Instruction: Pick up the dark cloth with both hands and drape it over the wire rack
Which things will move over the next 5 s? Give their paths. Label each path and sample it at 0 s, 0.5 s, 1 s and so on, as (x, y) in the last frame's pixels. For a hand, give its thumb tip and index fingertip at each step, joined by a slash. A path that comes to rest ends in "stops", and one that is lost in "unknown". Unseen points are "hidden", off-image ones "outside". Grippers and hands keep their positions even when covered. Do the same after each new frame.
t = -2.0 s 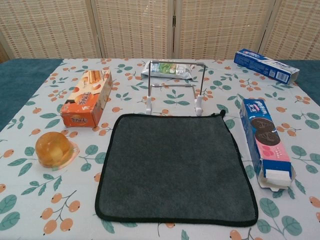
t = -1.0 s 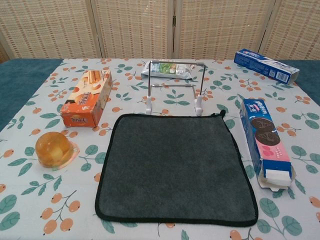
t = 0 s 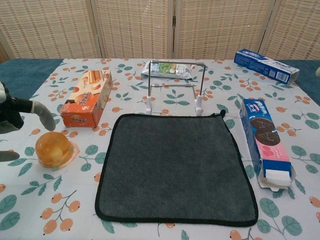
left robot hand: (18, 156)/(52, 128) (43, 180)/(77, 156) (63, 199)/(97, 176) (84, 210)/(117, 189) (93, 216)/(123, 196) (97, 217)/(125, 198) (104, 214)/(126, 199) (114, 206)/(122, 198) (112, 205)/(118, 198) stops
right robot hand: (319, 118)/(317, 74) (294, 156)/(258, 114) (277, 183)/(234, 149) (284, 186)/(243, 153) (286, 190)/(245, 157) (288, 194)/(247, 161) (289, 192)/(248, 158) (284, 192)/(244, 158) (268, 212)/(229, 182) (258, 218)/(221, 193) (249, 218)/(217, 196)

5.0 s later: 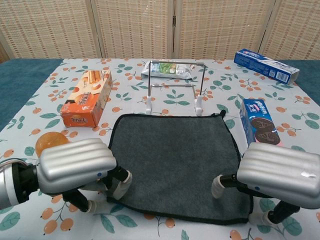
grey and blue cloth: (177, 166) (173, 161) (170, 155) (170, 130) (173, 102) (175, 91) (176, 83) (176, 77) (174, 72) (173, 68) (173, 70)
left robot hand: (110, 205)/(116, 198) (110, 198)/(116, 191) (114, 181)/(118, 175) (126, 116)/(129, 109) (143, 66)/(145, 56) (154, 50)/(156, 42) (159, 37)/(160, 29) (158, 27)/(158, 19) (153, 23)/(153, 14) (146, 20)/(146, 11) (142, 22)/(141, 14)
right robot hand: (249, 218)/(217, 196) (233, 200)/(214, 190) (221, 182)/(212, 173) (207, 113)/(201, 104) (213, 64)/(208, 52) (213, 42)/(209, 30) (210, 31)/(207, 20) (208, 25)/(205, 14) (202, 21)/(199, 10) (200, 18)/(198, 8) (199, 23)/(198, 14)

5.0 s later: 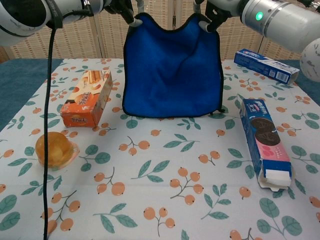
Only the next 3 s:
grey and blue cloth: (173, 70) (174, 71) (174, 70) (175, 75) (179, 88) stops
left robot hand: (142, 22)/(141, 14) (147, 23)/(147, 14) (145, 22)/(145, 14) (142, 29)/(143, 19) (134, 33)/(130, 17) (100, 29)/(106, 7) (49, 45)/(58, 17)
right robot hand: (199, 23)/(198, 14) (205, 25)/(202, 15) (203, 25)/(201, 16) (208, 36)/(204, 17) (219, 38)/(215, 1) (256, 25)/(247, 9) (312, 36)/(301, 20)

